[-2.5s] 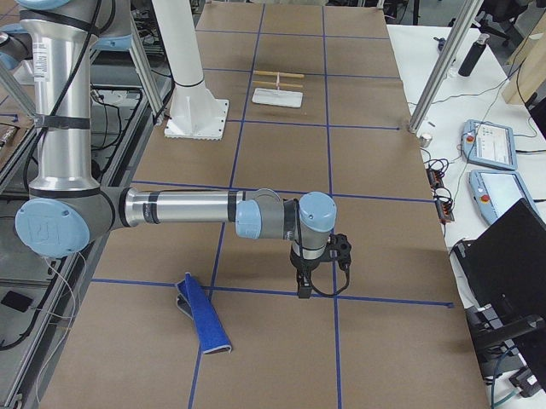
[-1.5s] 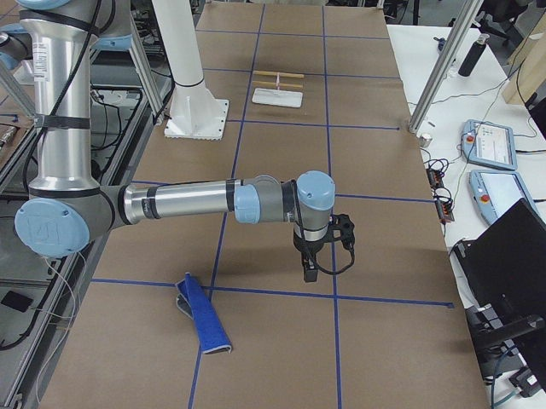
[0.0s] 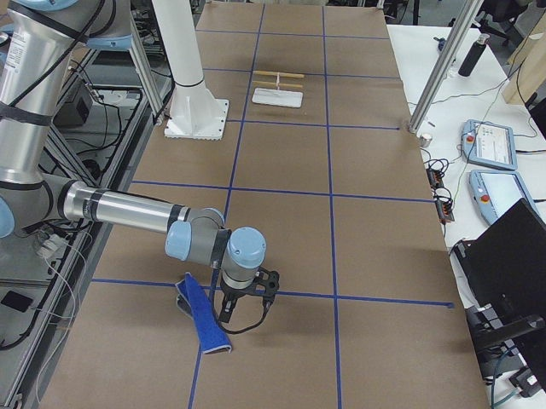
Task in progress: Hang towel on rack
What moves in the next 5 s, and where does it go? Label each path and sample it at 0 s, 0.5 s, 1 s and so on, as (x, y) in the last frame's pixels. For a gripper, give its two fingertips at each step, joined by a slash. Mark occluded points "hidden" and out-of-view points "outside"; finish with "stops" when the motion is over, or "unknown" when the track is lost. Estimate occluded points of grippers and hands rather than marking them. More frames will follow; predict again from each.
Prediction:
blue towel: (203, 314) (203, 314) (203, 314) (203, 314) (203, 314) (203, 314) (205, 314) (259, 276) (314, 238) (337, 199) (335, 159)
robot's left gripper: outside outside outside outside outside outside outside outside outside outside outside/(328, 4)
robot's right gripper: (235, 286)/(226, 315) (235, 315)/(219, 343) (227, 336)/(210, 361) (226, 338)/(210, 361) (227, 336)/(214, 355) (226, 337)/(217, 351) (231, 338)/(230, 338) (274, 298)/(274, 298) (335, 231)/(335, 232) (360, 161)/(360, 162) (347, 125)/(348, 125)

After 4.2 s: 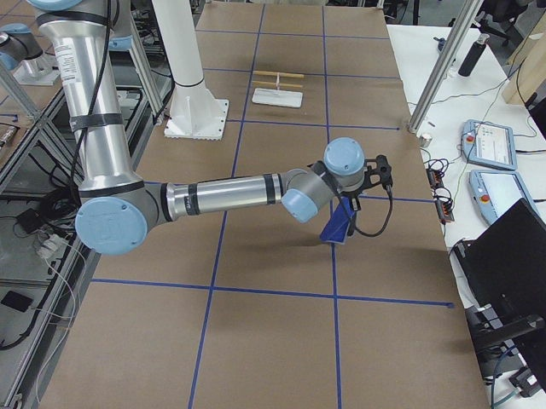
blue towel: (339, 221) (336, 181) (333, 142) (321, 117) (309, 95) (302, 83) stops
robot's left gripper: outside outside (337, 10)/(335, 14) (330, 37)/(337, 38) (321, 53)/(333, 54) (312, 68)/(326, 71) (308, 73)/(323, 77) (307, 80)/(313, 82) (304, 82)/(310, 83) stops
robot's right gripper: (352, 198)/(353, 199) (356, 142)/(356, 142) (342, 110)/(343, 110) (325, 85)/(325, 85) (318, 65)/(318, 65) (311, 55)/(311, 55) stops

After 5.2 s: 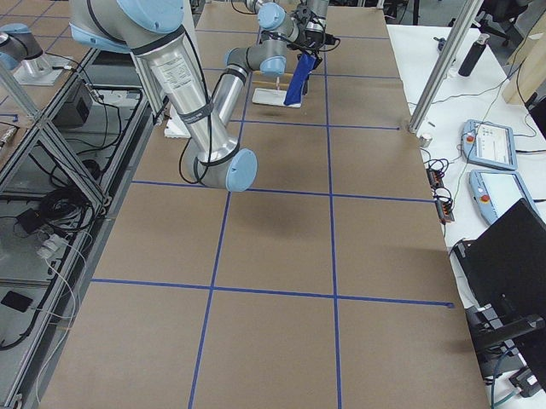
blue towel: (299, 80) (304, 80) (305, 78) (305, 75) (300, 65) (294, 59) (289, 69) (288, 80) (287, 87) stops
robot's left gripper: (306, 81)/(306, 81) (308, 81)/(308, 81) (311, 78)/(311, 78) (315, 68)/(315, 68) (305, 55)/(305, 55) (300, 52)/(300, 52) (292, 62)/(292, 62) (289, 69)/(289, 69) (291, 65)/(300, 67) (304, 53)/(316, 55) (316, 37)/(323, 42)
robot's right gripper: (308, 52)/(308, 52) (305, 49)/(308, 53) (294, 40)/(305, 58) (302, 57)/(312, 76) (313, 99)/(317, 116) (327, 136)/(335, 153) (329, 157)/(340, 174) (330, 163)/(341, 181) (331, 164)/(342, 182) (331, 166)/(342, 184) (338, 189)/(348, 210)

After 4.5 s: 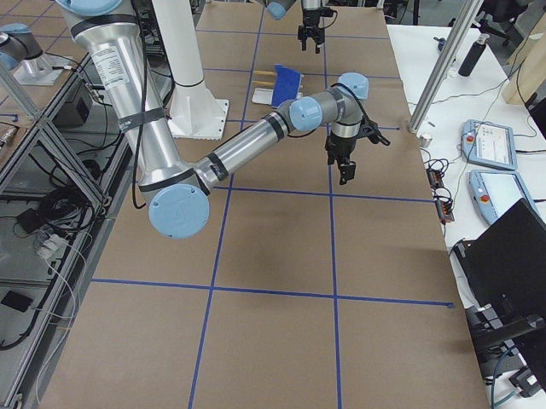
robot's left gripper: (304, 53)/(316, 55) (316, 37)/(323, 42) (321, 18)/(320, 25) (315, 1)/(311, 9) outside/(306, 1) outside stops
robot's right gripper: (331, 166)/(342, 184) (338, 189)/(348, 210) (320, 226)/(328, 251) (306, 247)/(311, 274) (292, 263)/(295, 291) (293, 262)/(294, 290) (295, 260)/(296, 288) (296, 259)/(297, 287) stops

